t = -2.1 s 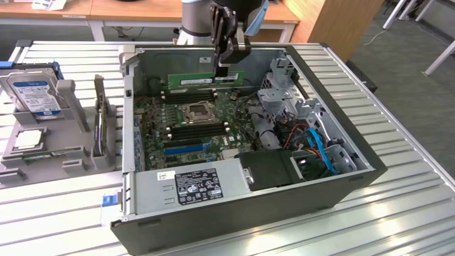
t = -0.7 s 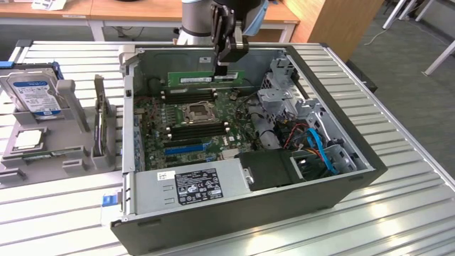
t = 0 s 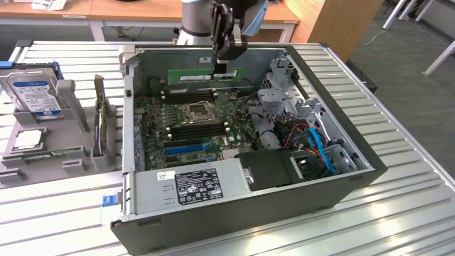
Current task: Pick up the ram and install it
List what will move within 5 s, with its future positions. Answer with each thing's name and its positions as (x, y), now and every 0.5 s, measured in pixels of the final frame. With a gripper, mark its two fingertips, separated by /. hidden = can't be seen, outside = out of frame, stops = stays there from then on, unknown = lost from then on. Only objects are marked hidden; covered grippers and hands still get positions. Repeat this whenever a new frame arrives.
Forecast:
green RAM stick: (205, 76) (205, 75) (205, 73) (204, 71) (204, 70) (203, 67) (203, 65) (202, 65) (202, 66) stops
black robot gripper: (220, 73)/(219, 70) (219, 71)/(219, 68) (219, 70)/(218, 67) (218, 68)/(217, 65) (217, 66)/(216, 63) (216, 64)/(216, 62) (215, 62)/(215, 60) (215, 61)/(215, 59) (215, 62)/(214, 60) stops

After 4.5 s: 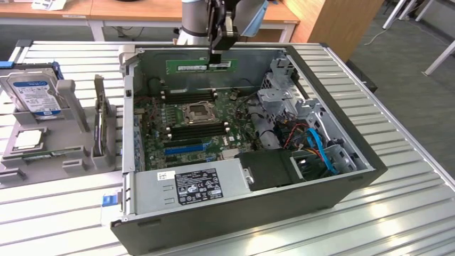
green RAM stick: (202, 67) (202, 69) (202, 71) (201, 73) (201, 75) (200, 78) (200, 80) (200, 82) (200, 84) stops
black robot gripper: (215, 63)/(214, 60) (215, 65)/(214, 63) (214, 67)/(214, 65) (214, 69)/(213, 67) (214, 72)/(213, 69) (214, 74)/(213, 71) (213, 77)/(212, 74) (213, 79)/(212, 76) (213, 81)/(212, 78) stops

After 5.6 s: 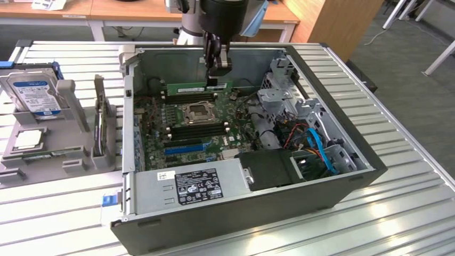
green RAM stick: (200, 88) (200, 89) (200, 90) (200, 90) (200, 90) (200, 90) (200, 90) (200, 91) (200, 94) (199, 97) (199, 100)
black robot gripper: (212, 85)/(211, 82) (212, 86)/(211, 83) (212, 87)/(211, 84) (212, 87)/(211, 84) (212, 87)/(211, 84) (212, 87)/(211, 84) (212, 87)/(211, 84) (212, 89)/(211, 86) (211, 92)/(210, 89) (211, 95)/(210, 92) (210, 98)/(210, 95)

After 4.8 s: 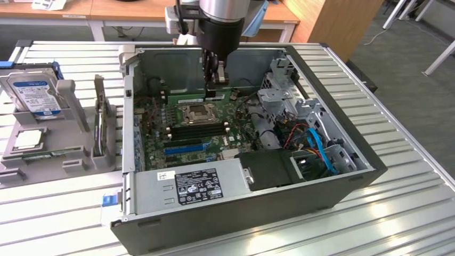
green RAM stick: (199, 99) (199, 102) (198, 105) (198, 107) (198, 108) (198, 109) (199, 109) stops
black robot gripper: (210, 97)/(210, 94) (210, 100)/(209, 97) (210, 103)/(209, 100) (210, 105)/(209, 102) (210, 106)/(209, 103) (210, 107)/(209, 104) (210, 107)/(210, 104) stops

